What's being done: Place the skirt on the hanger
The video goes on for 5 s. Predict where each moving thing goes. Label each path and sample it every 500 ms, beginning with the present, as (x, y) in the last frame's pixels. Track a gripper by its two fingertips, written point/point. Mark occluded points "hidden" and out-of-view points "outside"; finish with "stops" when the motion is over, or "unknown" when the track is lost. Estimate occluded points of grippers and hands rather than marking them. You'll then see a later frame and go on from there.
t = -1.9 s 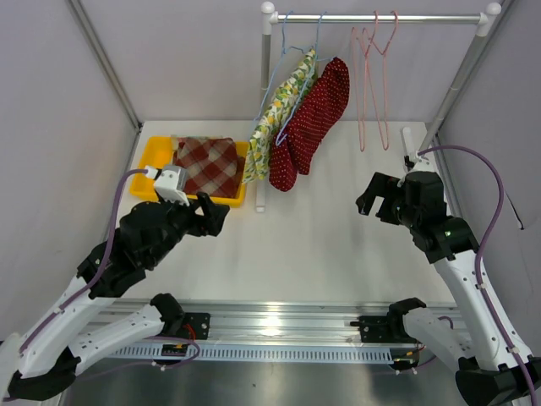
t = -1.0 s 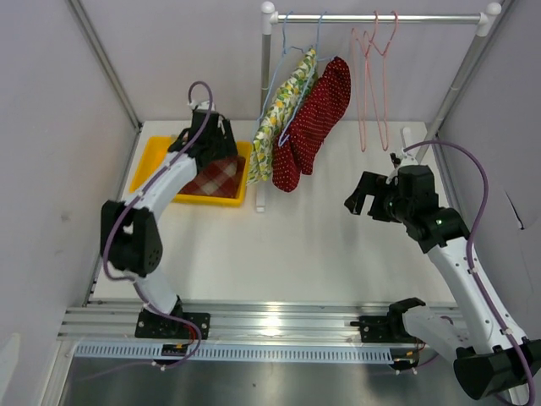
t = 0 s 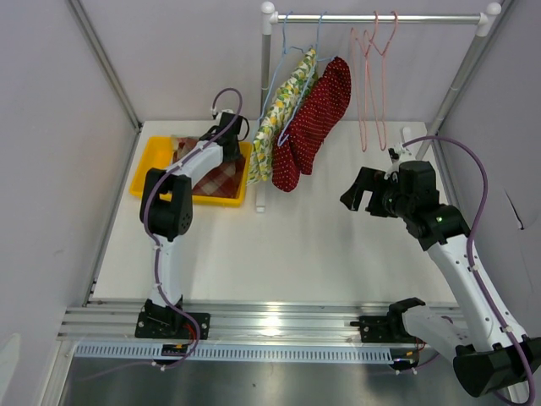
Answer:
red plaid skirt: (208, 167) (209, 166) (209, 164) (214, 173) (234, 242) (246, 269) (250, 271) (262, 264) (311, 230) (301, 246) (302, 250)
left gripper: (234, 158)/(229, 157) (224, 163)/(220, 161) (215, 168)/(211, 165) (211, 166)/(209, 163) (252, 252)/(248, 247) (271, 278)/(258, 259) (258, 266)/(243, 242) (247, 252)/(232, 228) (266, 256)/(255, 228) (278, 267)/(258, 237) (296, 269)/(278, 241)
right gripper: (343, 205)/(368, 212) (343, 204)/(367, 211) (343, 203)/(367, 210) (342, 202)/(367, 210) (333, 221)/(357, 226) (309, 244)/(332, 246) (293, 255)/(304, 257) (298, 244)/(300, 247) (341, 210)/(343, 214) (309, 253)/(313, 258) (301, 262)/(307, 267)

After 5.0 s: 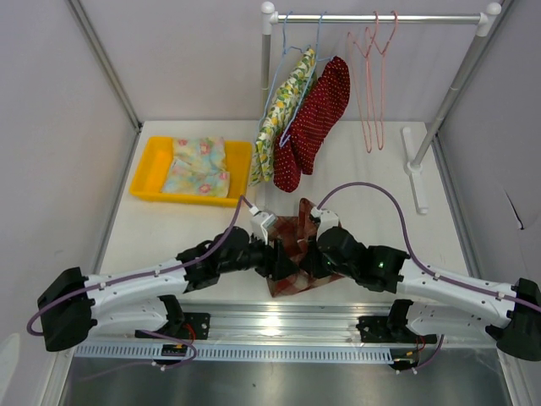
red plaid skirt: (302, 250) (303, 252) (303, 262) (303, 265) (303, 266) (304, 264) (313, 238) (323, 230) (323, 231) (310, 224) (304, 227)
left gripper: (298, 269)/(280, 241) (299, 277)/(296, 273) (291, 312)/(288, 307) (285, 321)/(283, 317) (281, 321)/(279, 317) (275, 307)/(273, 304) (263, 262)/(261, 259) (244, 230)/(242, 227) (230, 219)/(229, 215) (228, 220)/(226, 216) (229, 215)/(227, 212)
right gripper: (301, 263)/(307, 268) (305, 261)/(322, 267) (300, 237)/(317, 240) (285, 224)/(299, 226) (287, 223)/(294, 225) (304, 224)/(307, 225) (352, 198)/(355, 201) (400, 179)/(402, 183) (419, 174)/(421, 178) (405, 177)/(407, 180) (393, 177)/(395, 181)

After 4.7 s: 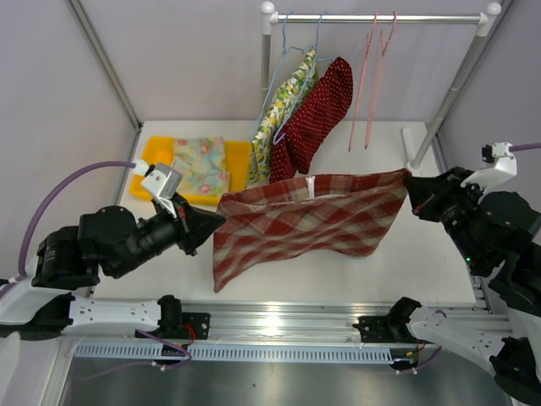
red plaid skirt: (308, 220) (300, 234) (294, 245) (296, 243) (295, 256) stops
pink wire hanger: (361, 80) (361, 80) (361, 80) (360, 80) (358, 80) (358, 80) (357, 79) (356, 79) (356, 78) (355, 76) (348, 71)
left gripper: (226, 221)/(224, 217) (232, 210)/(230, 207) (237, 203)/(236, 200) (241, 213)/(239, 210) (243, 243)/(226, 223) (248, 227)/(216, 201) (303, 156)/(279, 135) (358, 96)/(345, 80) (359, 102)/(351, 91) (347, 105)/(344, 101) (336, 104)/(334, 101)
right gripper: (404, 178)/(406, 181) (383, 177)/(385, 180) (366, 179)/(367, 182) (363, 194)/(365, 197) (358, 232)/(377, 250) (362, 220)/(388, 244) (363, 213)/(390, 237) stops

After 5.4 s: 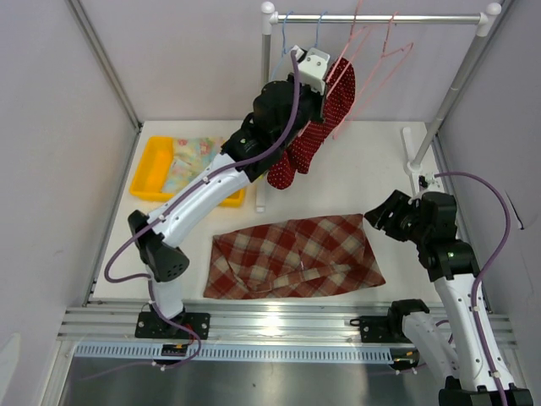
pink wire hanger: (336, 72) (316, 98) (289, 152) (300, 235) (309, 258) (309, 262) stops
left gripper: (322, 105)/(320, 101) (301, 124)/(299, 121) (266, 175)/(264, 172) (274, 248)/(272, 244) (285, 269)/(283, 265) (285, 273)/(283, 270) stops
right gripper: (364, 215)/(390, 235) (365, 216)/(390, 235) (371, 209)/(392, 227) (372, 204)/(394, 223) (353, 234)/(368, 247) (348, 254)/(362, 263) (346, 266)/(359, 274) (345, 265)/(355, 271) (350, 264)/(354, 267) stops

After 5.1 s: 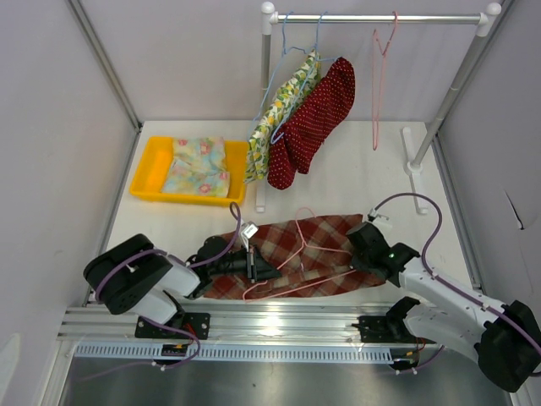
red plaid skirt: (294, 258) (297, 257) (300, 256) (303, 255) (303, 255) (304, 253) (302, 252) (298, 252) (292, 251) (289, 242) (288, 228)
pink wire hanger: (306, 263) (304, 257) (301, 251) (298, 244) (291, 236) (285, 227) (282, 222) (281, 218) (281, 217) (275, 209) (265, 198)
left gripper: (282, 275)/(281, 272) (280, 272)/(278, 269) (278, 268)/(276, 265) (274, 264)/(272, 261) (265, 253)/(263, 250) (258, 244)/(256, 241) (254, 237)/(252, 234) (252, 231)/(250, 227) (252, 225)/(250, 222) (251, 220)/(249, 217) (247, 217)/(245, 214)
right gripper: (351, 264)/(354, 267) (355, 254)/(359, 258) (360, 245)/(363, 248) (365, 235)/(367, 239) (366, 234)/(368, 238) (369, 241)/(371, 245) (365, 246)/(367, 249) (359, 250)/(362, 254) (355, 259)/(357, 262) (346, 260)/(354, 266) (316, 256)/(329, 267)

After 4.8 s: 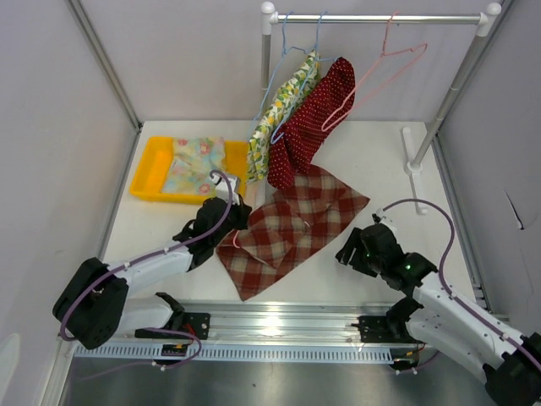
red plaid skirt: (287, 227) (288, 230) (288, 230) (288, 232) (287, 242) (286, 247) (284, 257) (282, 261) (282, 260) (285, 259) (296, 255)
pink wire hanger: (265, 196) (265, 200) (265, 201) (265, 201) (262, 206) (257, 209) (256, 213) (256, 215) (256, 216) (258, 216) (262, 216)
left gripper: (249, 214)/(246, 211) (245, 223)/(243, 220) (247, 222)/(244, 218) (247, 222)/(244, 218) (244, 226)/(241, 223) (240, 232)/(238, 229) (241, 237)/(239, 234) stops
right gripper: (336, 257)/(353, 267) (282, 255)/(290, 266) (257, 258)/(267, 277) (256, 267)/(262, 275) (257, 283)/(262, 288) (267, 282)/(271, 287) (261, 294)/(266, 303) (292, 260)/(303, 270) (328, 218)/(344, 228) (328, 213)/(345, 221) (353, 212)/(357, 215)

